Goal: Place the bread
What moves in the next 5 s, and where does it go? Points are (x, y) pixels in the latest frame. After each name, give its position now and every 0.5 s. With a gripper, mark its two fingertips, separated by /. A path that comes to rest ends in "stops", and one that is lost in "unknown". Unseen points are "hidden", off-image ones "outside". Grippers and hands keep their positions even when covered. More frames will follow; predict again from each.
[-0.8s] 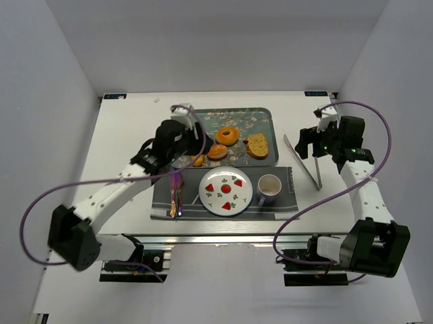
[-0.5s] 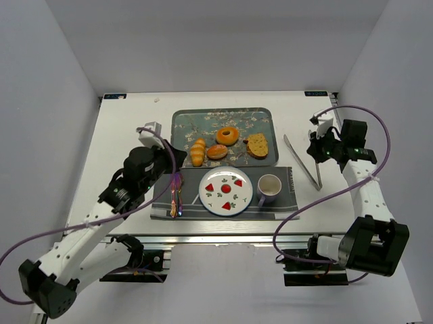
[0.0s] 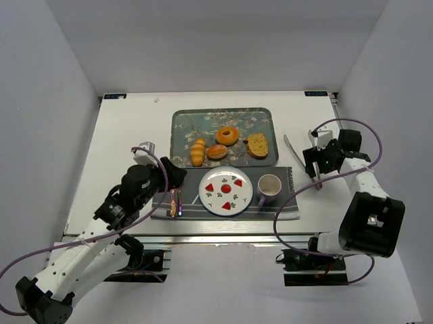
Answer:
metal tongs: (307, 161) (307, 161) (305, 155) (290, 149) (275, 143) (275, 150) (274, 153) (270, 149) (263, 160) (257, 175) (255, 183)
bread slice: (256, 146) (256, 146) (256, 146) (256, 146) (256, 146) (256, 145) (256, 145) (251, 144) (233, 153) (224, 172) (225, 185)
robot's right gripper: (307, 170)/(326, 163) (305, 171)/(321, 165) (308, 165)/(311, 164) (284, 148)/(290, 143) (280, 151)/(286, 143) (281, 156)/(287, 148) (280, 160)/(284, 154) (280, 156)/(282, 152) (275, 154)/(277, 150) (265, 184)/(265, 179) (264, 190)/(265, 181)

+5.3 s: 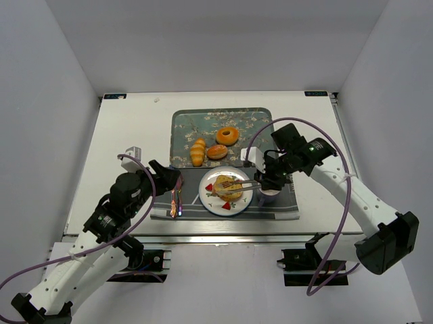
metal tongs: (254, 184) (245, 158) (240, 148) (239, 150) (243, 154) (249, 164) (253, 178) (253, 176) (254, 171) (301, 137) (312, 149)
oval bread roll: (216, 152) (216, 152) (216, 152) (216, 153) (216, 154) (219, 165) (226, 182) stops
robot's right gripper: (262, 188)/(262, 180) (253, 161)/(255, 152) (249, 152)/(251, 142) (249, 155)/(251, 144) (250, 149)/(251, 146) (263, 172)/(263, 167) (263, 181)/(263, 170) (263, 181)/(263, 168) (261, 176)/(261, 165) (302, 142)/(306, 139) (313, 174)/(320, 174)

